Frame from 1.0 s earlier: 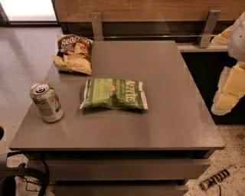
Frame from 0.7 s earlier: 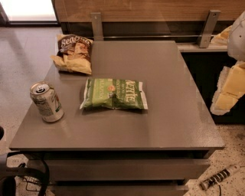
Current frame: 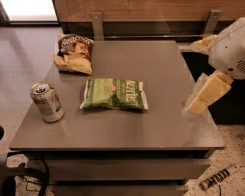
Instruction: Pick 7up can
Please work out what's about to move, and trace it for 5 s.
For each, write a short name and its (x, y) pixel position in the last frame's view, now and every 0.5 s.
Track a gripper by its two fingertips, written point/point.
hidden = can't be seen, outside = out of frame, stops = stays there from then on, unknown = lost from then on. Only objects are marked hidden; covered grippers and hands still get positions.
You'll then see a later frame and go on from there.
silver 7up can: (47, 102) (47, 102) (47, 102) (47, 102) (47, 102) (47, 102) (47, 102) (47, 102) (47, 102) (43, 105) (40, 108)
robot gripper: (187, 114)/(191, 46) (156, 115)/(167, 45) (122, 109)/(137, 37) (114, 109)/(130, 41) (94, 109)/(110, 51) (77, 113)/(94, 59) (65, 118)/(83, 64) (49, 122)/(67, 69) (31, 126)/(51, 71) (19, 116)/(31, 81) (16, 110)/(24, 87)

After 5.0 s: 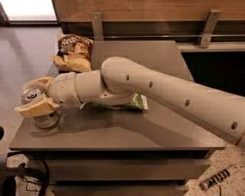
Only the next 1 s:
silver 7up can: (40, 108) (38, 102) (36, 96)
robot gripper: (16, 110)/(24, 87) (13, 104)/(20, 81) (11, 98)/(17, 76)

